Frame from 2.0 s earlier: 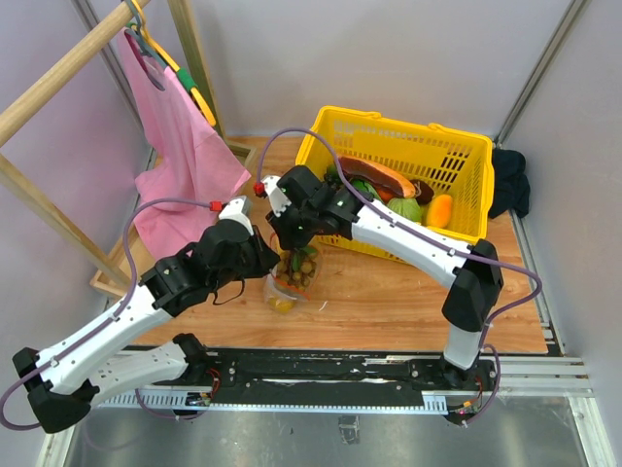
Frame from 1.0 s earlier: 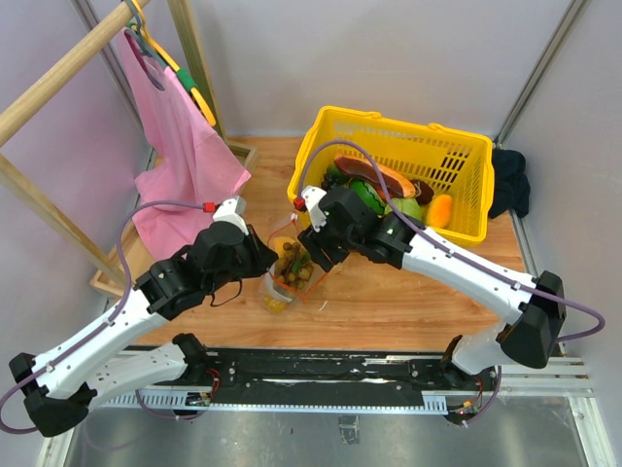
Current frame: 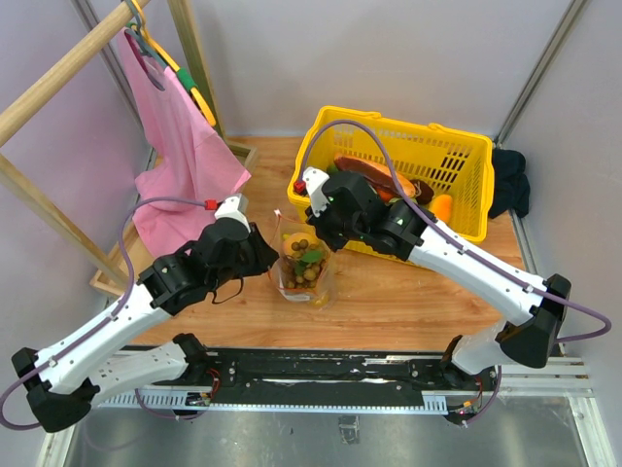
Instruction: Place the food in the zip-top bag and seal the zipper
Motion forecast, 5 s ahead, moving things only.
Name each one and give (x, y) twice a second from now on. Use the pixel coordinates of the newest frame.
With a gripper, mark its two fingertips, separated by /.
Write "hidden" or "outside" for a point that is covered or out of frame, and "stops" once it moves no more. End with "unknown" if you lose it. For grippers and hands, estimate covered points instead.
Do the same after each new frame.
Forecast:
clear zip-top bag with orange zipper: (303, 261) (303, 261) (302, 262) (302, 264) (301, 267) (299, 269) stops
bunch of brown longans with leaves: (304, 265) (304, 264) (304, 264) (302, 264) (299, 264) (298, 262) (296, 261) (301, 270) (307, 279) (304, 279) (302, 276)
robot's right gripper: (318, 234)/(318, 233) (320, 233)/(320, 232) (320, 233)/(325, 227) (319, 253)/(325, 241) (299, 265)/(303, 256) (285, 263)/(293, 251) (287, 253)/(287, 252) (305, 246)/(305, 245) (295, 268)/(298, 263) (283, 267)/(289, 256) (293, 256)/(304, 233)

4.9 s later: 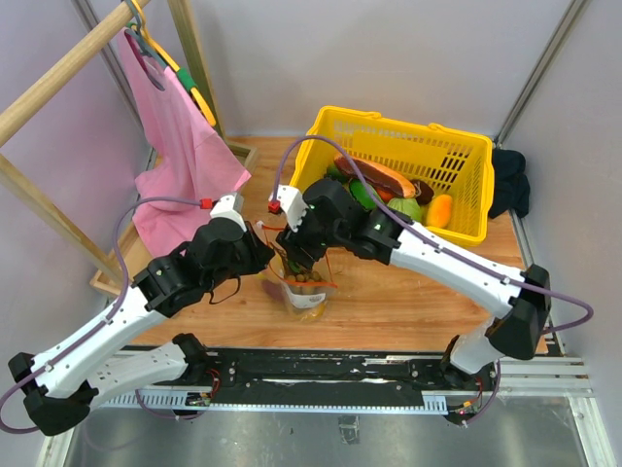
red apple: hidden hidden hidden hidden hidden hidden hidden hidden (406, 215) (360, 224) (315, 233)
robot's right gripper: (288, 257)/(297, 238) (327, 221)/(347, 198) (390, 190)/(423, 178) (400, 205)/(433, 197) (393, 229)/(422, 221) (392, 238)/(420, 231) (391, 249)/(416, 243) (399, 234)/(425, 226) (404, 202)/(434, 192) (354, 201)/(378, 183) (302, 245)/(317, 221)

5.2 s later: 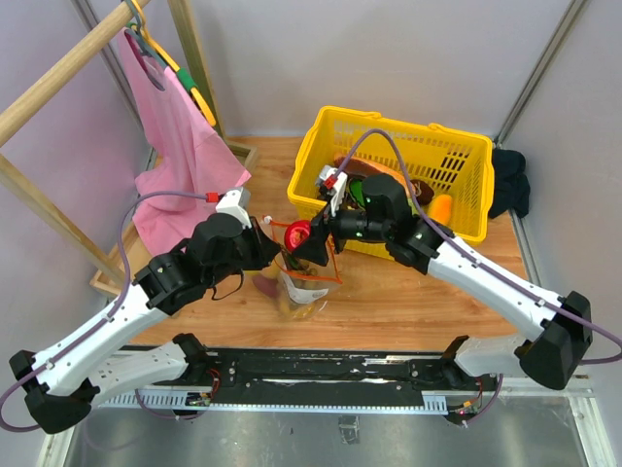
clear zip-top bag with orange zipper: (297, 270) (296, 270) (295, 271) (295, 271) (294, 271) (298, 271) (315, 259) (323, 260) (332, 261) (344, 265) (354, 268)
bunch of brown longans with leaves: (300, 275) (301, 279) (302, 282) (301, 281) (303, 282) (315, 288) (335, 274) (345, 275) (354, 277) (360, 276) (365, 276)
red apple: (300, 236) (307, 247) (315, 257) (312, 260) (312, 258) (310, 256) (297, 248) (304, 251) (315, 253) (327, 259) (337, 264)
robot's left gripper: (279, 246)/(279, 246) (280, 246)/(280, 246) (281, 247)/(281, 247) (280, 247)/(280, 247) (278, 247)/(279, 247) (277, 249)/(278, 249) (268, 250)/(279, 248) (244, 253)/(264, 254) (263, 255)/(284, 264) (283, 250)/(302, 267) (304, 255)/(312, 272)
robot's right gripper: (293, 251)/(306, 227) (286, 253)/(299, 230) (284, 256)/(299, 230) (314, 258)/(335, 230) (323, 284)/(334, 264) (335, 259)/(335, 258) (349, 242)/(350, 241) (364, 240)/(364, 239) (379, 243)/(380, 242) (395, 251)/(395, 250) (399, 254)/(399, 253)

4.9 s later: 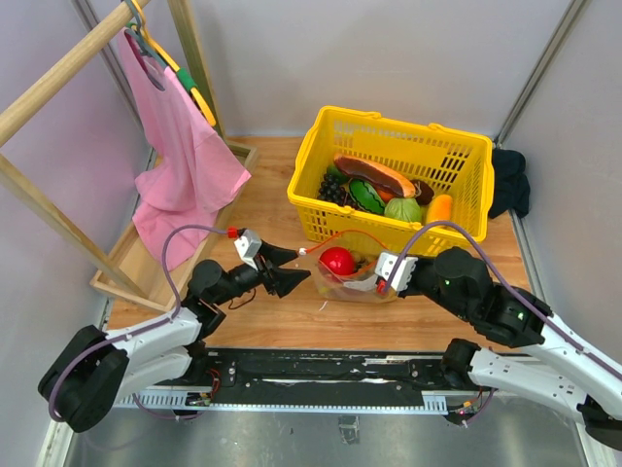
clear zip-top bag with orange zipper: (354, 268) (354, 273) (353, 277) (347, 275) (342, 278) (343, 279) (343, 279) (343, 279) (341, 280) (338, 281) (335, 279)
bunch of brown longans with leaves: (364, 275) (368, 282) (371, 289) (363, 284) (360, 288) (361, 285) (361, 285) (361, 285) (359, 287) (355, 290) (350, 289)
red apple: (336, 264) (339, 265) (342, 267) (340, 269) (334, 269) (335, 271) (335, 271) (334, 271) (332, 271) (328, 270) (324, 265)
robot's left gripper: (300, 255)/(310, 271) (315, 259)/(315, 260) (309, 260)/(309, 261) (308, 263)/(308, 263) (305, 261)/(306, 262) (306, 263)/(306, 263) (306, 264)/(306, 265) (305, 265)/(305, 265) (301, 261)/(301, 261) (298, 258)/(299, 258) (291, 252)/(292, 252)
robot's right gripper: (399, 254)/(399, 253) (400, 254)/(400, 253) (409, 252)/(410, 251) (389, 265)/(396, 243) (330, 272)/(330, 240) (296, 267)/(293, 249) (291, 267)/(288, 256) (293, 266)/(293, 262) (302, 260)/(302, 256) (328, 257)/(328, 253) (350, 255)/(351, 252)

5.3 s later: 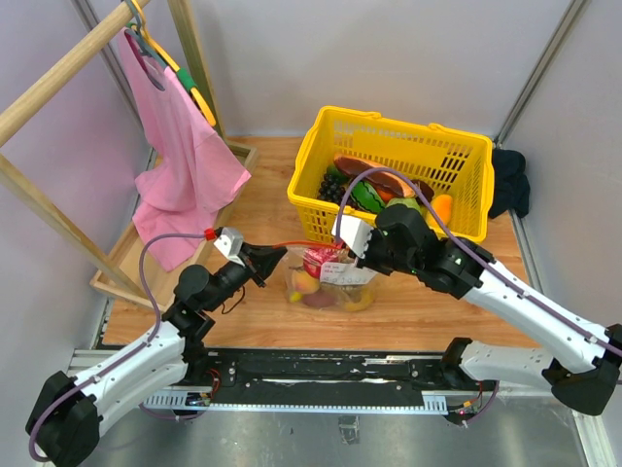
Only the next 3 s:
clear zip-top bag with orange zipper: (331, 277) (326, 273) (322, 261) stops
bunch of brown longans with leaves: (347, 288) (340, 283) (336, 272) stops
red apple: (320, 262) (313, 256) (312, 246) stops
robot's left gripper: (285, 247)/(285, 247) (277, 242)/(277, 242) (277, 234)/(277, 234) (263, 227)/(284, 234) (260, 229)/(286, 235) (229, 215)/(258, 216) (195, 230)/(226, 226)
robot's right gripper: (363, 252)/(364, 249) (381, 248)/(383, 245) (380, 238)/(382, 236) (373, 242)/(389, 224) (367, 246)/(394, 217) (400, 228)/(439, 205) (451, 229)/(499, 225)

